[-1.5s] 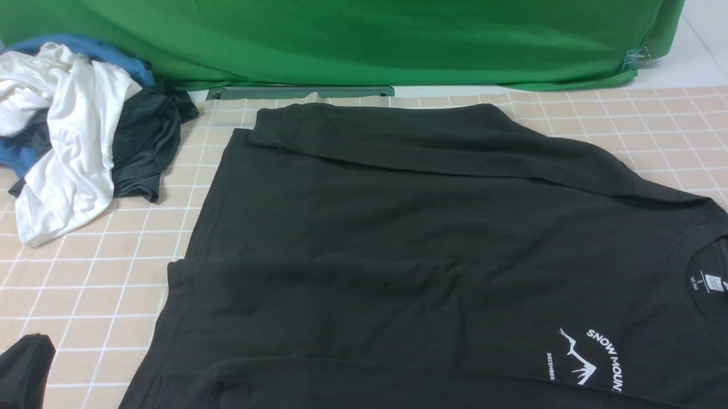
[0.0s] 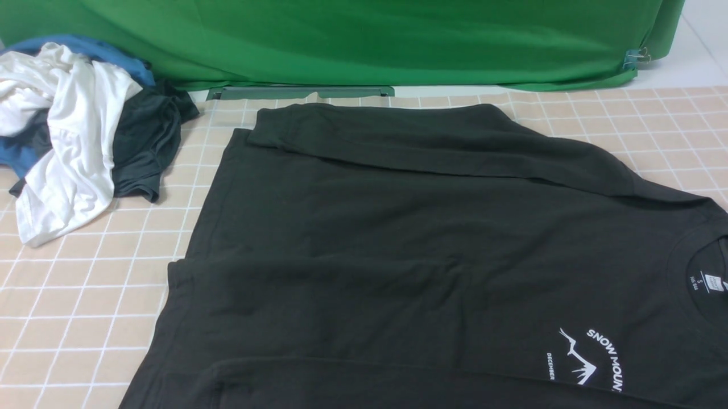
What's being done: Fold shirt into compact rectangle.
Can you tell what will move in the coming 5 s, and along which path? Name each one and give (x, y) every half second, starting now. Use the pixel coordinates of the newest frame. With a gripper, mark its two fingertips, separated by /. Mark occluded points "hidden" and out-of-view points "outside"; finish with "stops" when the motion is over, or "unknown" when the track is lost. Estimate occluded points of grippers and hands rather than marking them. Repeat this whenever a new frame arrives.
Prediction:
robot's left gripper: outside (110, 301)/(113, 300) (192, 352)/(194, 352) (163, 358)/(206, 368) (174, 378)/(206, 384) (177, 368)/(181, 368) (197, 192)/(201, 192) (216, 172)/(219, 173) (198, 122)/(239, 123) (247, 121)/(282, 117) (243, 139)/(276, 135)
robot's right gripper: outside outside (725, 251)/outside (652, 255)/(656, 254) (650, 252)/(656, 250) (648, 248)/(655, 245) (645, 244)/(654, 241) stops

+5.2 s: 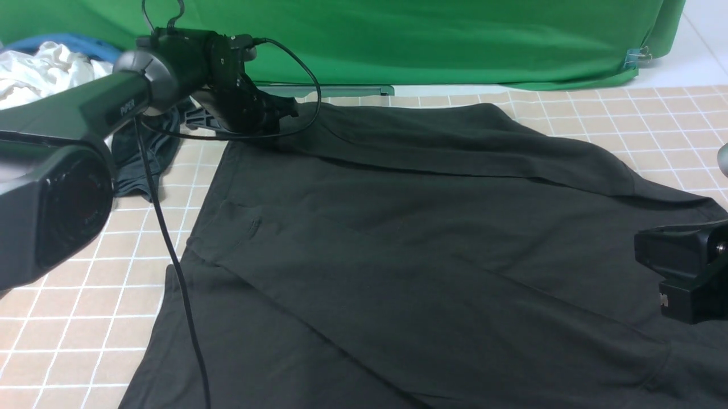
dark long-sleeve shirt: (439, 274) (438, 277) (436, 280) (435, 284) (434, 287) (433, 289) (433, 289) (433, 289) (433, 287) (435, 271) (437, 254)
robot's left gripper: (253, 137)/(276, 134) (258, 119)/(262, 119) (228, 103)/(233, 103) (200, 197)/(205, 197) (197, 278)/(206, 278) (121, 353)/(181, 359) outside outside outside outside (138, 386)/(142, 384)
robot's right gripper: (642, 245)/(657, 240) (643, 246)/(657, 241) (643, 246)/(657, 241) (641, 246)/(659, 240) (640, 247)/(660, 240) (640, 247)/(660, 240) (640, 247)/(660, 240) (698, 321)/(720, 311) outside/(632, 403) outside outside

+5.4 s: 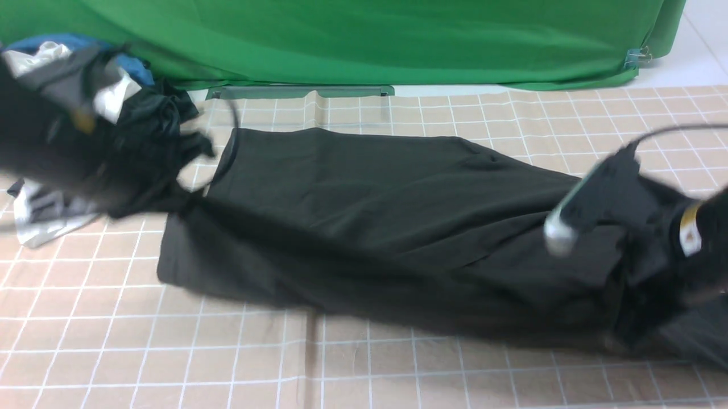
dark long-sleeve shirt: (438, 241) (437, 237) (436, 234) (435, 230) (434, 226) (433, 222) (432, 219) (431, 215) (430, 211) (429, 208) (428, 204)
robot's left gripper: (178, 205)/(182, 204) (239, 93)/(242, 91) (250, 95)/(260, 91) (327, 95)/(338, 92) (401, 174)/(402, 174) (384, 133)/(386, 133) (213, 134)/(215, 134) (223, 172)/(250, 175) (246, 178)/(250, 179) (235, 175)/(238, 176) (217, 163)/(220, 164)
robot's right gripper: (609, 305)/(613, 300) (596, 160)/(600, 157) (544, 151)/(549, 147) (557, 115)/(578, 103) (591, 85)/(594, 84) (586, 106)/(589, 105) (597, 99)/(600, 97) (584, 93)/(587, 92) stops

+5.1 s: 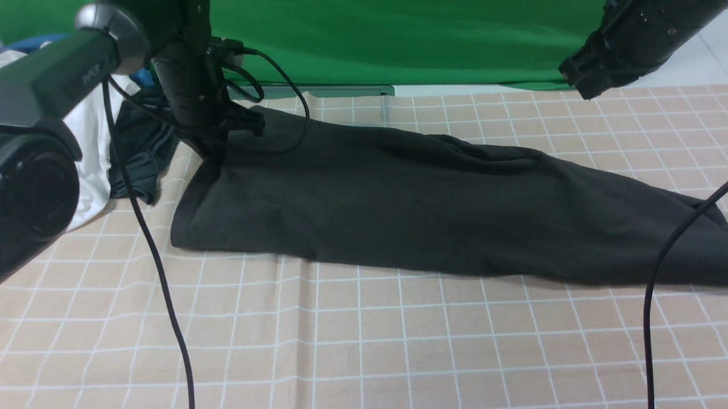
robot's left gripper: (216, 157)/(218, 157) (190, 162)/(193, 163) (167, 147)/(195, 153) (236, 199)/(237, 199) (187, 174)/(195, 175) (193, 169)/(219, 173) (183, 153)/(204, 160) (197, 167)/(221, 173) (204, 155)/(206, 155) (159, 141)/(161, 142) (199, 154)/(223, 158)
robot's right gripper: (583, 91)/(585, 90) (583, 93)/(586, 91) (550, 126)/(566, 119) (503, 164)/(505, 163) stops

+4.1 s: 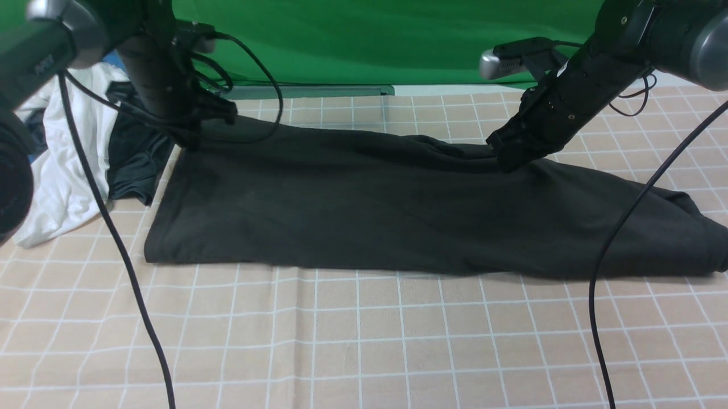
robot's left gripper: (191, 142)/(193, 143) (178, 144)/(181, 144) (197, 159)/(229, 164) (214, 167)/(217, 168) (179, 133)/(180, 134) (156, 140)/(174, 142) (250, 148)/(252, 148) (277, 214)/(278, 214) (278, 213)/(280, 213) (279, 209)/(280, 209) (317, 205)/(318, 205)
robot's right gripper: (502, 166)/(506, 165) (502, 166)/(506, 165) (500, 166)/(506, 164) (500, 166)/(506, 164) (500, 166)/(506, 164) (517, 152)/(525, 149) (532, 145)/(560, 134) (512, 172)/(530, 165) (524, 128)/(528, 127) (538, 108)/(566, 96) (671, 178)/(674, 178)

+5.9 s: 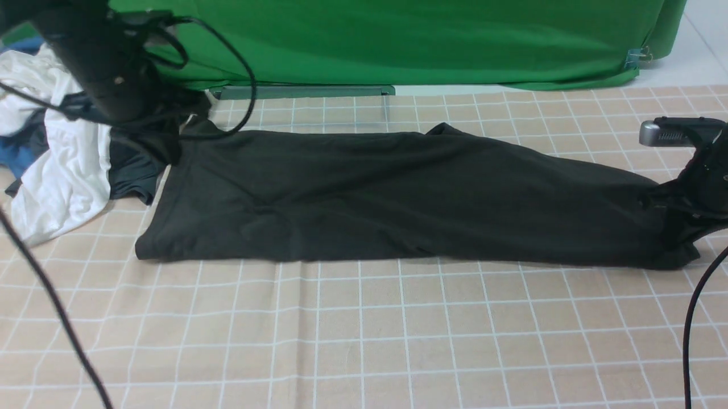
dark long-sleeve shirt: (405, 200) (428, 204) (428, 204) (421, 226) (409, 257) (404, 268) (408, 265) (415, 259) (403, 253) (339, 258) (300, 261)
robot's left gripper: (173, 159)/(174, 159) (163, 224)/(172, 223) (167, 250)/(213, 249) (156, 235)/(160, 235) (124, 312)/(131, 312) (121, 274)/(151, 273) (191, 259)/(192, 259) (171, 237)/(172, 237) (126, 209)/(128, 209) stops
robot's right gripper: (667, 245)/(673, 245) (717, 243)/(722, 243) (715, 243)/(721, 243) outside outside outside (692, 283)/outside (704, 279)/(712, 280) (602, 156)/(611, 156) (318, 142)/(327, 141) (194, 216)/(205, 215)

